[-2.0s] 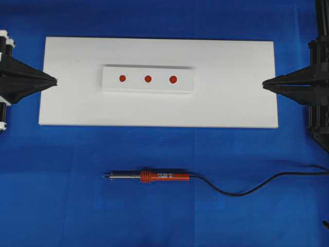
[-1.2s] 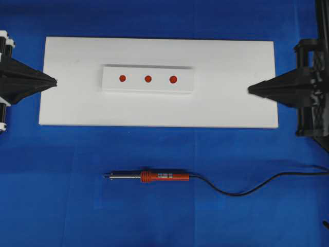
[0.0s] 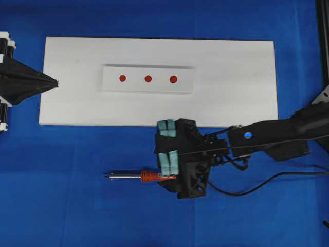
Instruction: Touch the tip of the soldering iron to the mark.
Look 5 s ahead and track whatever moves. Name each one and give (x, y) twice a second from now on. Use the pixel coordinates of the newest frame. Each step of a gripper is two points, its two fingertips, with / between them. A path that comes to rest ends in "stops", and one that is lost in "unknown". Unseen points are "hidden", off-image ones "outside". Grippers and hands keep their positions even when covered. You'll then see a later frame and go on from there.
red-handled soldering iron: (149, 177) (149, 177) (149, 175) (149, 176) (152, 168) (155, 162) (157, 124) (173, 66) (170, 47) (174, 52) (178, 57)
robot's right gripper: (162, 185)/(163, 152) (159, 194)/(162, 163) (161, 182)/(161, 177) (160, 182)/(161, 178) (160, 174)/(160, 170) (164, 163)/(164, 158) (163, 131)/(163, 126) (180, 69)/(181, 65) (176, 52)/(177, 47) (190, 60)/(191, 55) (192, 62)/(193, 58)

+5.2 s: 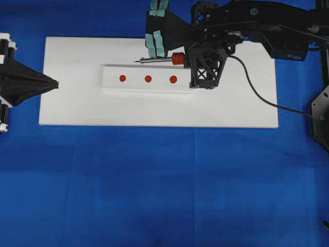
red-handled soldering iron: (180, 59) (173, 66) (166, 73) (165, 75) (166, 75) (166, 75) (165, 72) (165, 62) (177, 61) (188, 60) (196, 60)
robot's right gripper: (192, 62)/(193, 58) (182, 71)/(183, 66) (173, 78)/(173, 73) (173, 79)/(173, 75) (173, 79)/(174, 75) (173, 79)/(174, 75) (173, 78)/(173, 74) (174, 62)/(175, 57) (174, 58)/(175, 53) (192, 62)/(192, 57) (209, 65)/(209, 60)

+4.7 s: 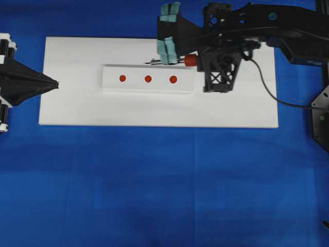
red-handled soldering iron: (193, 60) (198, 60) (196, 66) (193, 73) (191, 77) (191, 76) (191, 76) (191, 76) (191, 76) (191, 64) (192, 51)
robot's right gripper: (203, 64)/(203, 59) (208, 64)/(208, 59) (207, 68)/(208, 64) (201, 78)/(201, 74) (199, 81)/(199, 77) (199, 80)/(200, 76) (199, 80)/(200, 76) (199, 80)/(200, 75) (199, 80)/(200, 76) (199, 68)/(199, 63) (200, 54)/(201, 49)

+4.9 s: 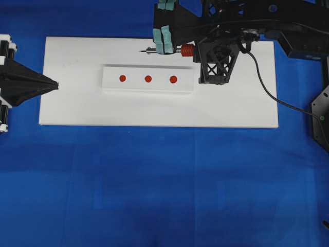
red-handled soldering iron: (190, 50) (204, 53) (218, 57) (223, 60) (220, 68) (217, 75) (217, 77) (217, 77) (217, 77) (217, 75) (217, 69)
robot's right gripper: (200, 54)/(201, 49) (200, 54)/(201, 50) (225, 60)/(226, 55) (233, 62)/(234, 57) (228, 74)/(228, 69) (225, 81)/(225, 76) (225, 81)/(225, 77) (225, 81)/(226, 77) (225, 81)/(225, 77) (225, 81)/(225, 77) (225, 73)/(226, 69)

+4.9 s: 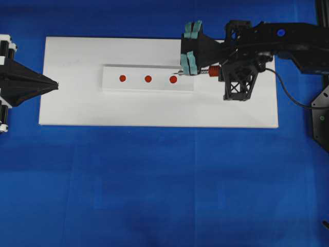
red-handled soldering iron: (217, 71) (220, 57) (222, 63) (222, 96) (216, 123) (209, 149) (176, 160) (150, 163) (147, 166) (148, 170) (147, 172)
robot's left gripper: (57, 83)/(56, 86) (57, 82)/(56, 85) (57, 82)/(56, 86) (56, 82)/(56, 85) (53, 81)/(53, 84) (53, 81)/(53, 84) (53, 81)/(52, 84) (51, 80)/(51, 83) (52, 80)/(51, 84) (53, 81)/(52, 85) (48, 80)/(48, 84)
robot's right gripper: (225, 76)/(226, 72) (231, 57)/(232, 52) (232, 55)/(233, 50) (231, 94)/(232, 89) (237, 150)/(238, 145) (228, 165)/(230, 160) (183, 162)/(184, 156) (152, 166)/(153, 161) (148, 167)/(149, 162) (153, 171)/(153, 167) (153, 177)/(153, 173)

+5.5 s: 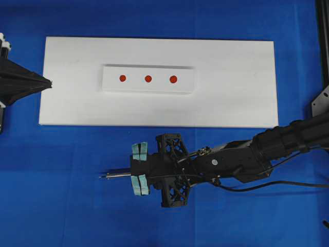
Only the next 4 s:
robot's right gripper: (152, 177)/(153, 173) (155, 184)/(157, 165) (155, 191)/(158, 158) (161, 175)/(168, 138) (161, 150)/(170, 112) (159, 88)/(172, 53) (190, 83)/(203, 46) (257, 76)/(267, 38) (284, 85)/(292, 48)

